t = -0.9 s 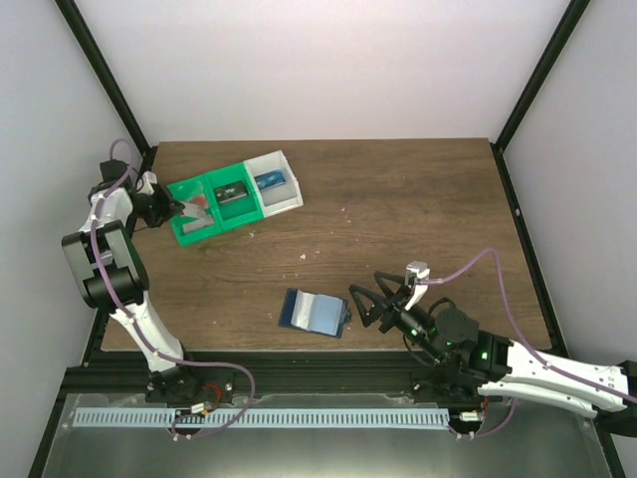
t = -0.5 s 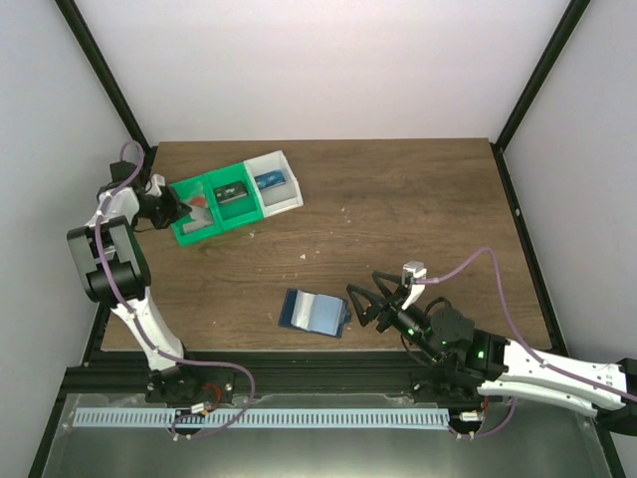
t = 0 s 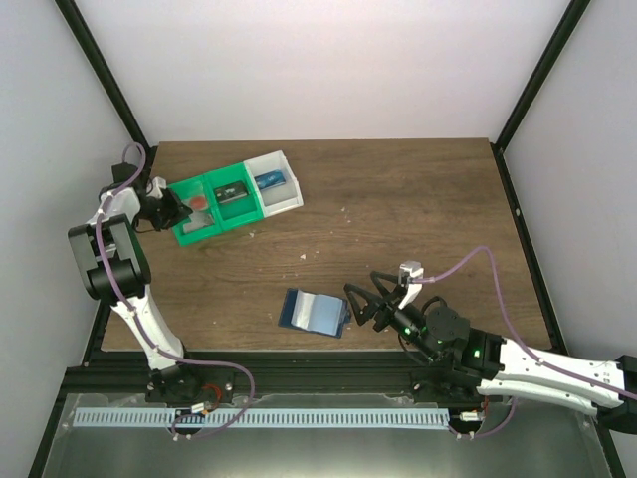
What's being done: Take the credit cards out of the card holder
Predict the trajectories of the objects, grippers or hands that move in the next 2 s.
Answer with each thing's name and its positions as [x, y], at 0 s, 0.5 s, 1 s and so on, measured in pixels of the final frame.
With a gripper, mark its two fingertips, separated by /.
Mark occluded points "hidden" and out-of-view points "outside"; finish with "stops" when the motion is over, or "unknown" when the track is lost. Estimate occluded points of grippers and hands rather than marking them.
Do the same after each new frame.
robot's left gripper: [187, 212]/[190, 210] [181, 214]/[187, 209] [179, 196]/[187, 190] [201, 205]/[223, 191] [253, 228]/[274, 229]
robot's right gripper: [356, 272]/[383, 266] [357, 272]/[383, 265] [354, 275]/[382, 270] [355, 271]/[386, 272] [363, 269]/[394, 276]

